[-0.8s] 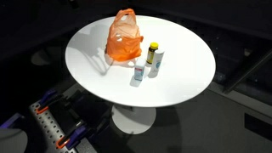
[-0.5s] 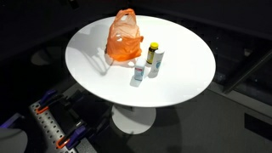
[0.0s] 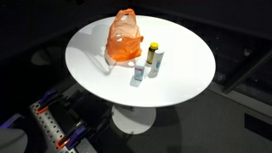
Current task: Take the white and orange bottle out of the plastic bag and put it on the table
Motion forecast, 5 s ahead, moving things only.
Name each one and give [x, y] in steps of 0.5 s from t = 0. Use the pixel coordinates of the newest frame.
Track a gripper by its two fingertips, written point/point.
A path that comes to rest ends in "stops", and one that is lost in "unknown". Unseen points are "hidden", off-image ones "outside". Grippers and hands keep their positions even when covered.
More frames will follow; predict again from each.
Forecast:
white and orange bottle: hidden hidden hidden hidden hidden hidden hidden hidden hidden [122, 34] [118, 20]
black robot gripper: [70, 1]/[81, 4] [94, 2]/[105, 5] [106, 9]/[117, 12] [116, 17]/[127, 21] [122, 25]/[132, 31] [118, 30]/[128, 34] [112, 34]/[122, 35] [112, 35]/[120, 34] [116, 34]/[122, 33] [119, 28]/[123, 27] [115, 12]/[119, 11]

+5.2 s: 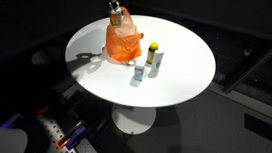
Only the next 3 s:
white and orange bottle: [116, 15] [100, 12] [94, 26] [90, 41] [94, 45] stops
black robot gripper: [112, 6]/[116, 6] [95, 3]/[101, 3] [90, 18]/[95, 18] [85, 34]/[91, 34] [85, 35]/[95, 39] [82, 28]/[95, 33] [82, 24]/[95, 29]

